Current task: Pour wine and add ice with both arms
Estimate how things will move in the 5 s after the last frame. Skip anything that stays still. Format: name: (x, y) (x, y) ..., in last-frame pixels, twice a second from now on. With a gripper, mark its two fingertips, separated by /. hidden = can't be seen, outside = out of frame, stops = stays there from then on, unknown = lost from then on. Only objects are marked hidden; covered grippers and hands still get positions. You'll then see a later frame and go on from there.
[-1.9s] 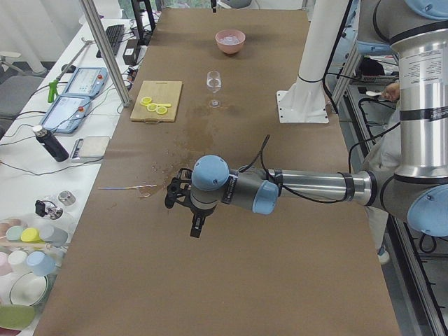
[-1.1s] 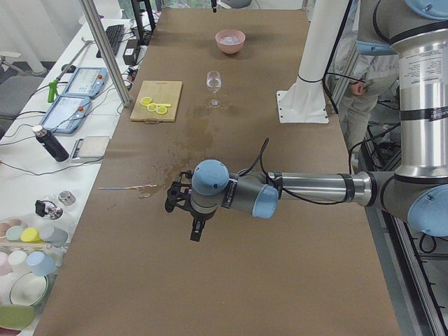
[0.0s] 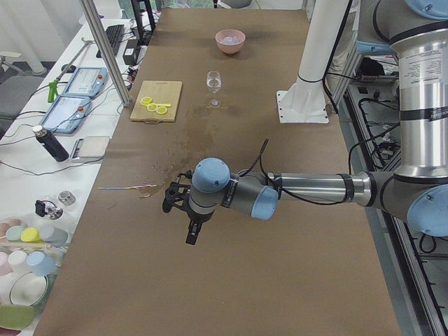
robot's left gripper: (190, 240)/(198, 215) (188, 243)/(196, 219) (182, 228)/(193, 206) (182, 217)/(193, 196) (180, 210)/(191, 189) (182, 205)/(192, 187) (189, 199)/(201, 182) (194, 196)/(203, 179) (194, 193)/(203, 176) (194, 189)/(201, 173) (192, 190)/(198, 174)
robot's right gripper: (216, 13)/(215, 7) (217, 13)/(216, 7) (215, 14)/(214, 9) (215, 16)/(214, 11) (216, 17)/(214, 13) (216, 18)/(214, 14) (216, 19)/(214, 15) stops

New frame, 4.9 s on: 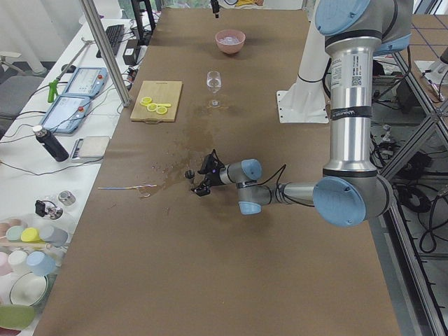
steel jigger: (191, 180) (191, 180) (191, 179) (192, 168) (193, 154) (191, 133) (189, 115) (189, 106) (188, 98) (193, 92) (201, 87)
robot's left gripper: (192, 190)/(198, 174) (186, 190)/(192, 174) (185, 188)/(190, 175) (190, 181)/(192, 177) (191, 154)/(193, 150) (187, 133)/(189, 129) (188, 117)/(191, 114) (187, 108)/(190, 105) (186, 103)/(189, 100) (191, 93)/(194, 92) (195, 88)/(198, 87)

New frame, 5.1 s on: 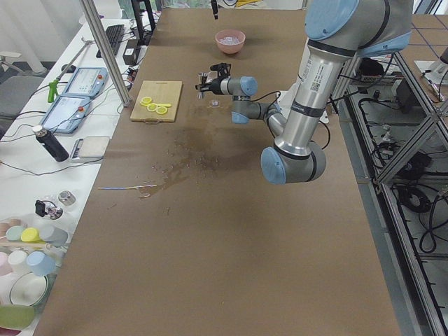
steel jigger: (202, 86) (205, 81) (206, 80) (208, 79) (206, 78) (204, 77) (203, 78) (201, 78) (200, 77) (200, 74) (199, 71)
robot's left gripper: (196, 87)/(199, 87) (199, 82)/(201, 83) (203, 82)/(205, 83) (202, 80)/(205, 82) (200, 80)/(202, 82) (198, 77)/(200, 79) (196, 79)/(198, 81) (195, 78)/(197, 81) stops

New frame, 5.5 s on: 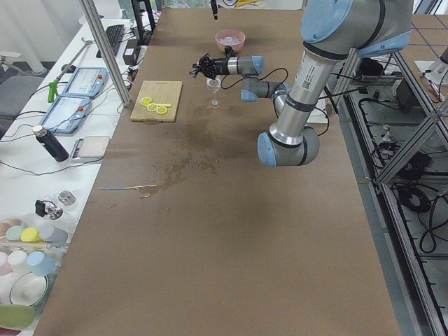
steel jigger: (199, 69) (187, 88) (175, 107) (167, 133) (163, 164) (161, 187) (162, 190) (163, 194) (164, 197) stops
robot's left gripper: (193, 67)/(194, 71) (185, 75)/(187, 76) (168, 102)/(170, 101) (157, 141)/(158, 139) (156, 178)/(157, 174) (155, 195)/(155, 190) (158, 199)/(158, 195) (160, 201)/(160, 197) (161, 203)/(161, 198) (162, 207)/(162, 194) (169, 210)/(170, 191)
robot's right gripper: (216, 24)/(215, 20) (216, 23)/(214, 20) (213, 23)/(212, 19) (209, 21)/(207, 16) (206, 20)/(203, 15) stops

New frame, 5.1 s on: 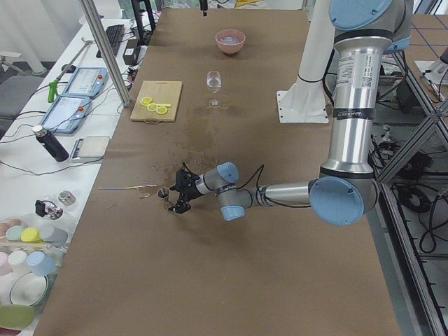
robot's left gripper: (170, 209)/(171, 191) (176, 213)/(177, 192) (182, 225)/(185, 202) (189, 225)/(192, 202) (205, 232)/(211, 208) (217, 238)/(222, 214) stops
robot's right gripper: (205, 20)/(202, 15) (205, 20)/(202, 15) (205, 20)/(202, 15) (205, 20)/(202, 15) (206, 21)/(203, 16) (214, 27)/(212, 22) (231, 36)/(227, 31) (235, 43)/(230, 39) (234, 46)/(230, 42) (233, 45)/(231, 44) (226, 41)/(225, 39)

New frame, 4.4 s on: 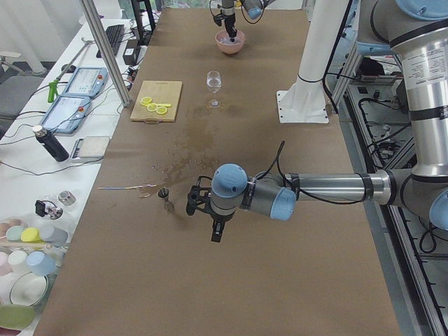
clear ice cube: (233, 41) (229, 46) (225, 51) (220, 59) (216, 67) (215, 69) (214, 87) stops
robot's right gripper: (233, 46)/(231, 43) (228, 42)/(226, 40) (222, 46)/(221, 44) (222, 63)/(221, 62) (215, 70)/(215, 69) (215, 71)/(215, 69) (215, 70)/(215, 65) (212, 51)/(211, 47) (213, 24)/(211, 19) (221, 17)/(218, 12) (222, 16)/(218, 11)

